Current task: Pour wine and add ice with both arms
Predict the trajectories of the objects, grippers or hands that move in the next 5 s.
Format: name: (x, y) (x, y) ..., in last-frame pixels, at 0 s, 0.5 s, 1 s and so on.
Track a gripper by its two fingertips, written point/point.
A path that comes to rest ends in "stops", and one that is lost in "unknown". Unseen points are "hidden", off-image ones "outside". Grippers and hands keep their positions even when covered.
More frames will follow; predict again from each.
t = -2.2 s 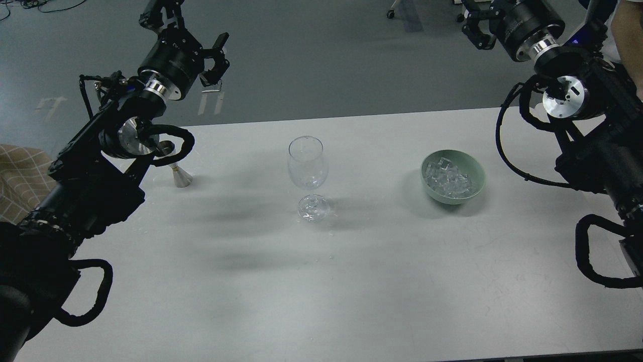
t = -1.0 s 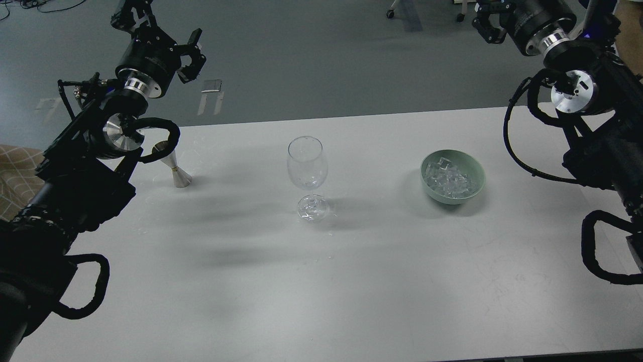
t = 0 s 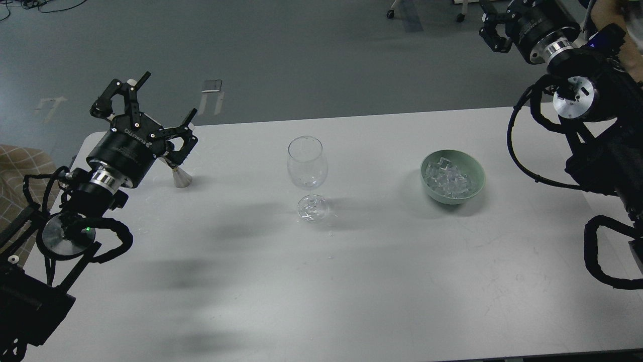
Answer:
robot's left gripper: (149, 76)/(190, 106) (133, 138)/(171, 150) (145, 161)/(172, 167) (140, 181)/(165, 185) (154, 167)/(177, 171) (156, 163)/(179, 167) (157, 153)/(181, 157) (156, 153)/(180, 158) (158, 147)/(184, 152) (161, 143)/(184, 147) (168, 141)/(186, 145)
robot's right gripper: outside outside outside outside outside outside/(507, 0) stops

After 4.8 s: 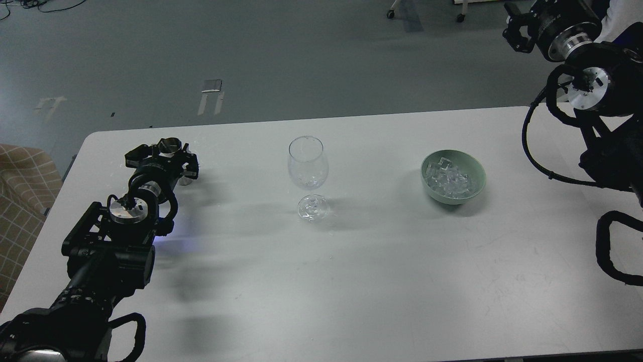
steel jigger: (177, 161) (175, 150) (170, 119) (166, 88) (171, 70) (197, 81) (236, 99) (254, 109) (262, 115) (270, 120) (278, 120)
robot's left gripper: (165, 141)/(184, 145) (164, 134)/(181, 137) (164, 109)/(178, 111) (163, 84)/(172, 85) (170, 64)/(178, 66) (201, 79)/(209, 81) (242, 96)/(249, 100) (257, 102)/(263, 106) (268, 106)/(274, 111) (268, 108)/(273, 114) (275, 107)/(279, 113)
robot's right gripper: outside/(509, 2) outside/(510, 1) outside/(511, 4) outside/(513, 4) outside/(513, 6) outside/(512, 10) outside/(511, 15) stops

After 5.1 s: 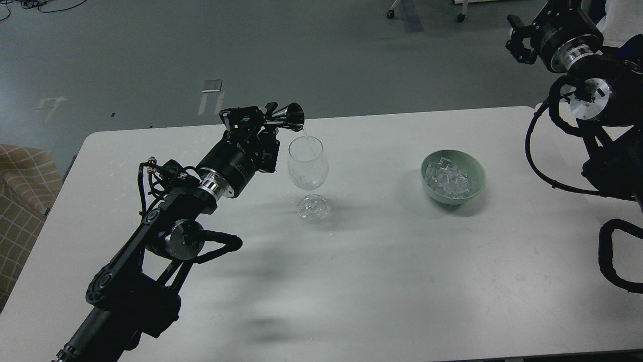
steel jigger: (279, 120) (277, 112) (266, 89) (273, 84) (277, 78) (230, 97) (180, 118) (168, 131) (168, 141) (171, 153) (175, 154)
robot's left gripper: (275, 106)/(278, 112) (271, 95)/(274, 102) (259, 69)/(262, 76) (266, 60)/(267, 67) (269, 51)/(269, 58) (206, 63)/(213, 70) (154, 114)/(162, 116) (168, 131)/(174, 131) (157, 138)/(176, 139) (154, 137)/(179, 138) (148, 129)/(183, 132)
robot's right gripper: outside/(512, 14) outside/(512, 15) outside/(512, 14) outside/(512, 13) outside/(512, 13) outside/(511, 14) outside/(524, 33) outside/(525, 37) outside/(527, 38) outside/(530, 39) outside/(532, 39)

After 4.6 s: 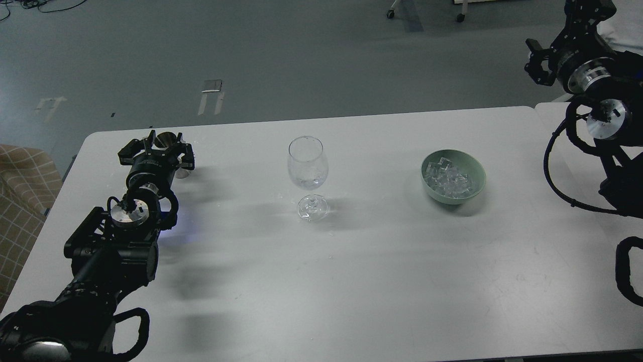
robot's left gripper: (153, 133)/(179, 135) (143, 123)/(184, 126) (142, 55)/(188, 68) outside/(191, 24) outside/(185, 33) (130, 9)/(176, 41) (141, 11)/(186, 42) (132, 1)/(181, 30) outside/(180, 27) stops
robot's right gripper: outside/(531, 39) outside/(532, 39) outside/(527, 18) outside (454, 69)/(489, 59) (457, 155)/(483, 145) (439, 164)/(464, 155) (441, 176)/(465, 169) (440, 177)/(463, 170) (436, 173)/(455, 168) (438, 178)/(453, 173)

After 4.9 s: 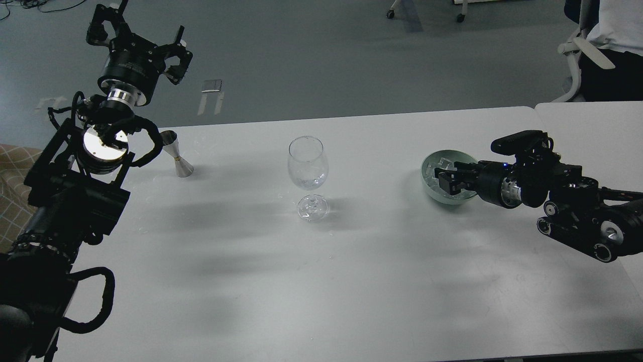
clear ice cube: (445, 175) (447, 167) (449, 160) (398, 136) (321, 126) (301, 134) (294, 140) (296, 141) (302, 145) (308, 176) (309, 179)
robot's left gripper: outside/(178, 26) outside/(177, 27) outside/(176, 27) outside/(169, 23) outside/(158, 23) outside/(158, 23) outside/(153, 21) outside/(153, 22) outside/(153, 22) outside/(152, 22) outside/(159, 28)
robot's right gripper: (438, 177)/(456, 172) (441, 177)/(450, 175) (449, 165)/(452, 164) (396, 92)/(399, 91) (309, 112)/(313, 110) (290, 128)/(295, 126) (281, 129)/(287, 126) (284, 138)/(291, 134) (290, 133)/(302, 127) (286, 132)/(321, 115) outside

